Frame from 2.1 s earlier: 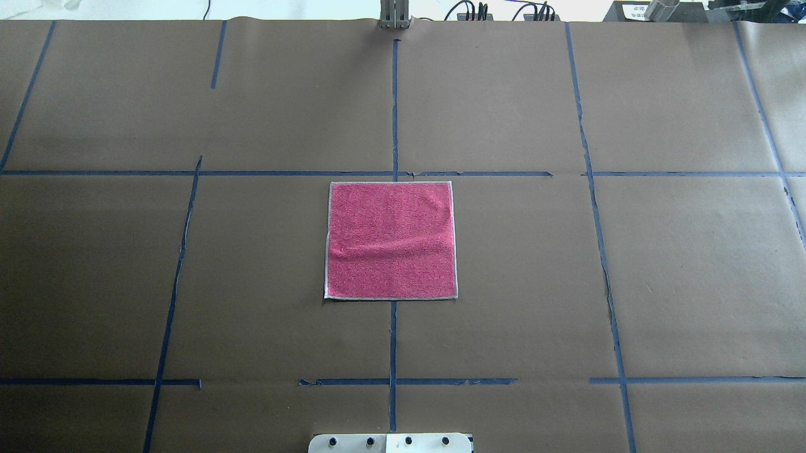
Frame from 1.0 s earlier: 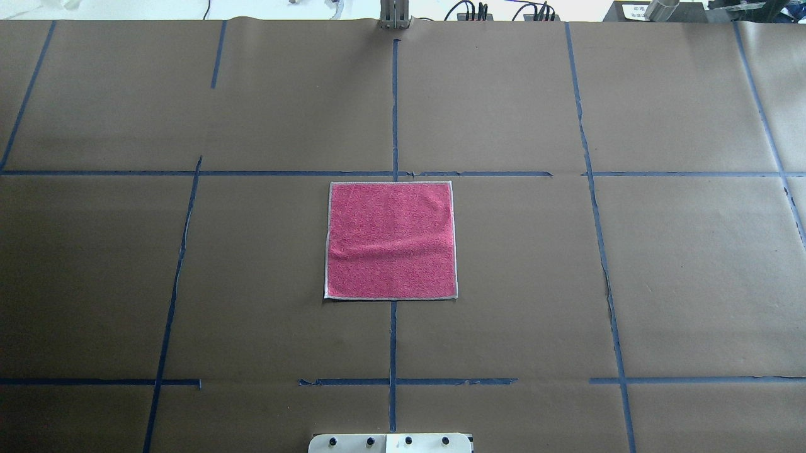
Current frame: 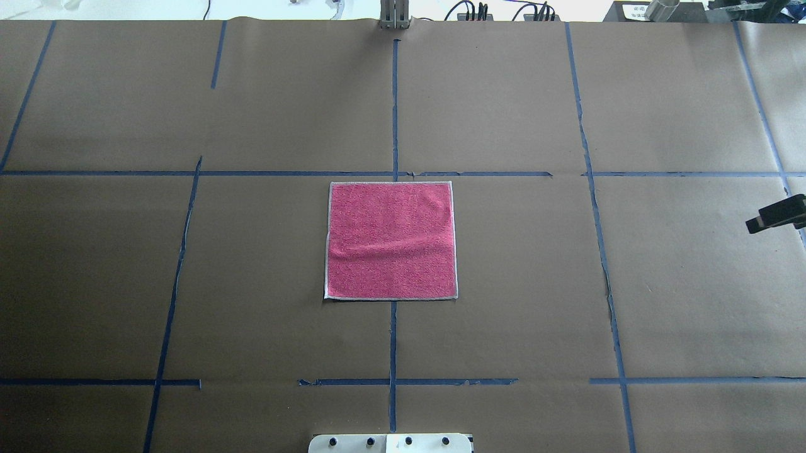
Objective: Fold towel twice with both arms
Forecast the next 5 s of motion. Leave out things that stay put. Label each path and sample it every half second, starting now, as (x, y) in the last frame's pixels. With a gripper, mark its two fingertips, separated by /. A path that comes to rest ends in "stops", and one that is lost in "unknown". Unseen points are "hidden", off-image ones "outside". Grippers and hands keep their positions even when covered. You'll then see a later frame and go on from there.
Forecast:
robot's left gripper: outside outside/(23, 202) (106, 226)/(161, 211) (188, 256)/(240, 234) (228, 270)/(276, 244) (232, 274)/(280, 248) (232, 274)/(281, 248) (232, 274)/(281, 247) (239, 282)/(286, 256) (274, 303)/(319, 278) (298, 307)/(338, 285)
robot's right gripper: (749, 229)/(792, 224) (657, 229)/(701, 231) (553, 238)/(599, 247) (470, 268)/(517, 282) (436, 281)/(479, 298) (433, 282)/(472, 298) (437, 286)/(470, 300) (446, 292)/(459, 297) (452, 297)/(452, 297) stops

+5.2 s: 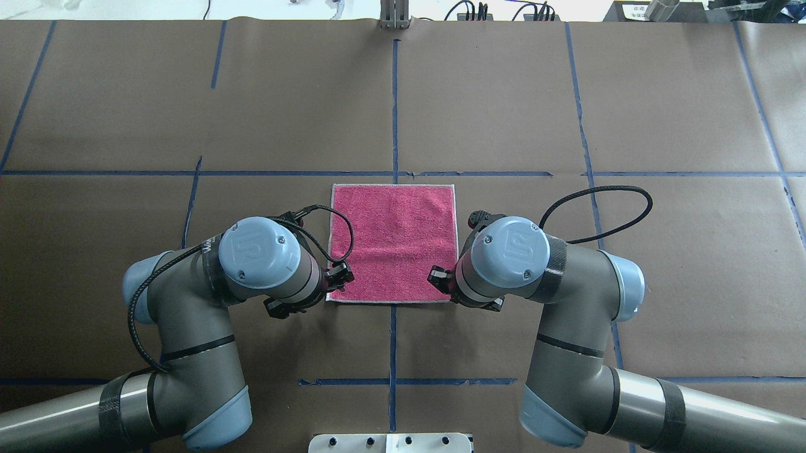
robot's left gripper: (302, 308)/(340, 287) (310, 308)/(337, 293) (314, 307)/(339, 293) (321, 303)/(335, 295) (332, 298)/(333, 298) (341, 297)/(341, 297) (339, 290)/(339, 289) (336, 255)/(336, 255) (343, 233)/(343, 233) (343, 223)/(344, 223) (341, 216)/(341, 216)
robot's right gripper: (455, 297)/(455, 297) (455, 297)/(455, 297) (455, 296)/(456, 296) (456, 296)/(456, 296) (455, 296)/(455, 296) (465, 301)/(466, 301) (469, 295)/(469, 295) (459, 252)/(460, 252) (462, 228)/(463, 228) (459, 217)/(459, 218) (457, 209)/(457, 209)

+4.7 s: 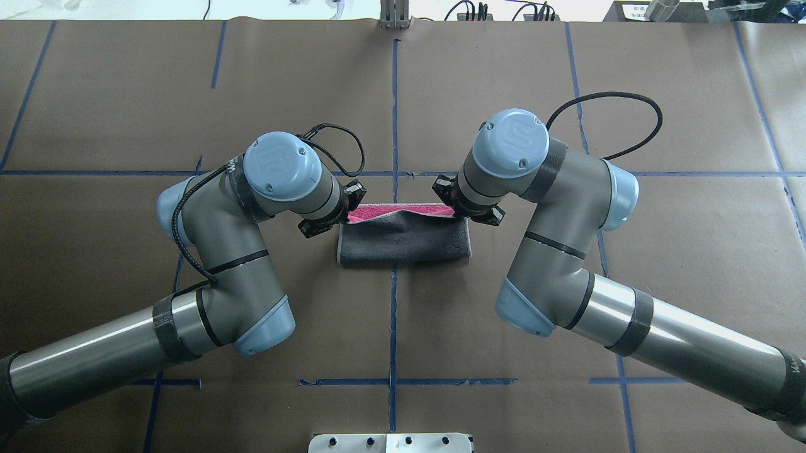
pink and grey towel: (404, 234) (404, 233) (404, 233) (404, 233) (404, 233) (404, 233) (404, 234) (402, 235) (403, 234) (418, 233) (436, 234)
robot's left gripper: (342, 220)/(343, 220) (341, 215)/(341, 215) (339, 214)/(350, 205) (326, 221)/(355, 197) (330, 254)/(355, 227) (328, 277)/(353, 250) (330, 277)/(350, 256) (340, 263)/(341, 263) (344, 251)/(344, 251) (378, 227)/(379, 227) (432, 237)/(433, 237)
robot's right gripper: (458, 213)/(458, 213) (457, 208)/(458, 208) (445, 197)/(468, 211) (453, 177)/(495, 204) (498, 189)/(542, 215) (500, 191)/(544, 217) (499, 191)/(543, 217) (498, 191)/(542, 217) (499, 191)/(544, 217) (521, 187)/(566, 213) (555, 186)/(602, 211)

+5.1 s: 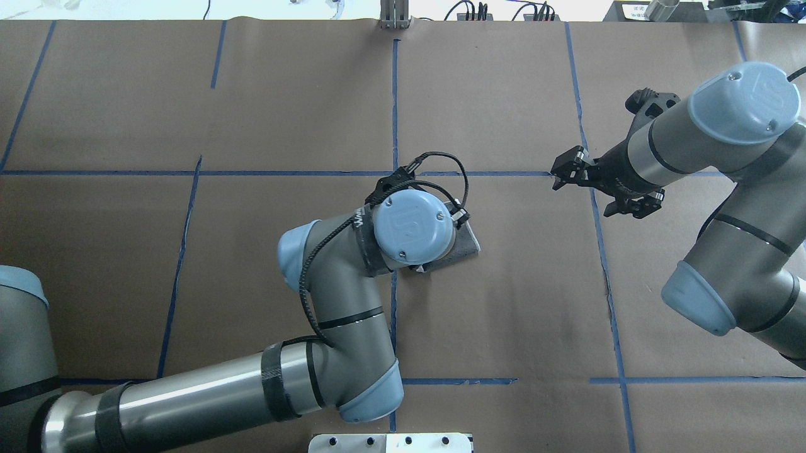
robot's left gripper: (437, 239)/(438, 238) (469, 238)/(469, 237) (471, 231)/(483, 220) (463, 215)/(496, 184) (388, 212)/(427, 185) (249, 215)/(296, 205) (75, 216)/(129, 225) outside outside outside outside
robot's right gripper: (556, 187)/(603, 211) (561, 189)/(608, 213) (567, 192)/(613, 216) (591, 206)/(639, 229) (627, 204)/(678, 221) (692, 184)/(743, 195) (777, 194)/outside outside outside outside outside

